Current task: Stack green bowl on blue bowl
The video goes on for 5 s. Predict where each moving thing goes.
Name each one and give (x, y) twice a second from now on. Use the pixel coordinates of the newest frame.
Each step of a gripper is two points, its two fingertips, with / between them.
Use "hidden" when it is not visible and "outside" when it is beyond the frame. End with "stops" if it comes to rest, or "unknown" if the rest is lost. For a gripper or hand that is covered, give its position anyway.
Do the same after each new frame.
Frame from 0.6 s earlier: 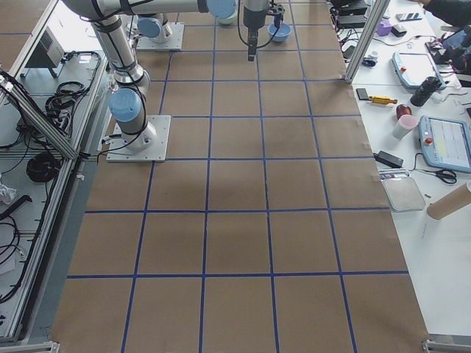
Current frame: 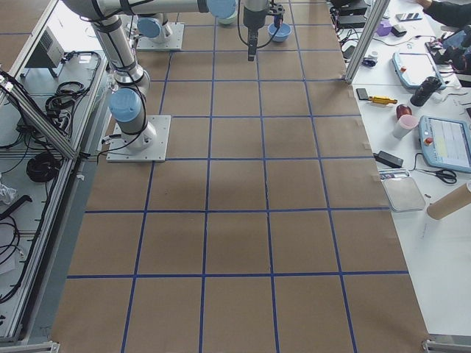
green bowl: (227, 16) (227, 16) (227, 16) (227, 16) (227, 16) (227, 16) (227, 14) (227, 12) (232, 10) (251, 11) (271, 12)
right gripper: outside outside outside outside outside (224, 14)/(224, 9) (224, 13)/(224, 8) (224, 11)/(224, 8) (229, 11)/(229, 8) (249, 12)/(249, 9) (268, 14)/(268, 11)

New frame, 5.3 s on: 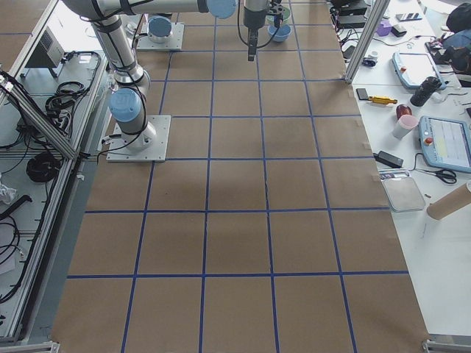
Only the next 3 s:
green bowl: (280, 14) (280, 20) (280, 25) stops
right gripper: (277, 17)/(277, 13) (278, 22)/(278, 19) (278, 27)/(278, 23) (278, 27)/(278, 22) (277, 27)/(277, 21) outside outside

